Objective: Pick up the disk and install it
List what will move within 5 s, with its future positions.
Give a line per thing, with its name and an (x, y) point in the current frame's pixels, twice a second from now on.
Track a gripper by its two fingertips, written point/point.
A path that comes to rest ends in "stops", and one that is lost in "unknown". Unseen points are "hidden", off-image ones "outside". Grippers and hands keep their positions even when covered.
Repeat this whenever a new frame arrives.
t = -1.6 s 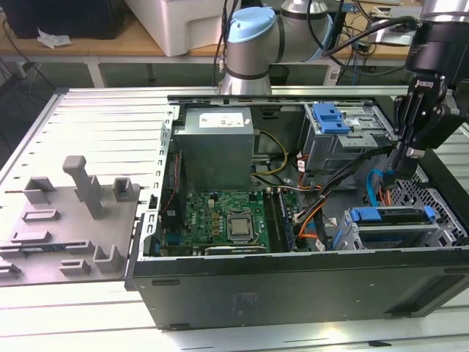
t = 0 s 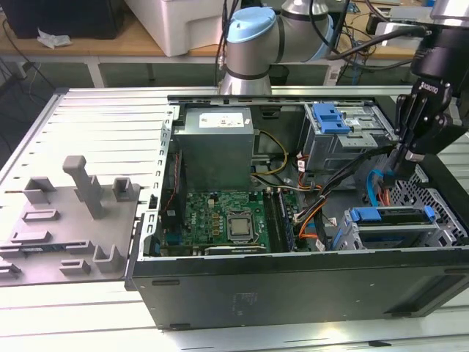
black power connector with red and orange wires: (396, 179) (397, 181) (399, 182) (400, 185) (403, 188) (405, 192) (406, 194) (407, 195) (407, 197) stops
gripper: (399, 172)/(402, 174) (403, 174)/(405, 177) (404, 176)/(406, 179) (404, 178)/(406, 182) (407, 183)/(409, 187) (409, 187)/(411, 191) (411, 189)/(413, 192) (410, 189)/(413, 193) (412, 191)/(414, 195) stops

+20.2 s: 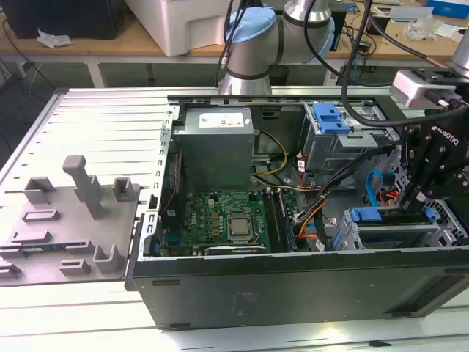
gripper: (408, 205)/(411, 209) (407, 206)/(410, 210) (407, 206)/(410, 210) (407, 206)/(410, 210) (407, 206)/(410, 210) (407, 206)/(410, 210) (403, 200)/(415, 216) (401, 195)/(419, 219) (397, 189)/(414, 212) (401, 181)/(419, 203) (398, 172)/(416, 193)

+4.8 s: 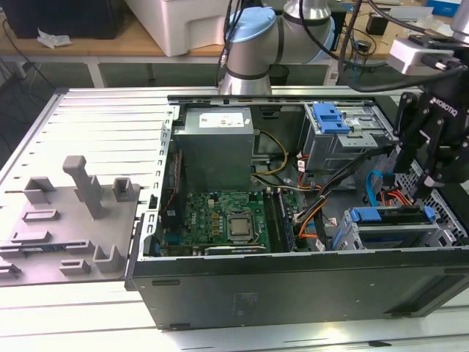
gripper: (401, 175)/(420, 197) (394, 167)/(412, 189) (389, 160)/(406, 180) (385, 157)/(402, 178) (385, 157)/(402, 178) (385, 157)/(402, 178) (388, 155)/(405, 175) (393, 158)/(414, 177) (392, 156)/(413, 172) (396, 159)/(418, 172) (388, 157)/(409, 169)

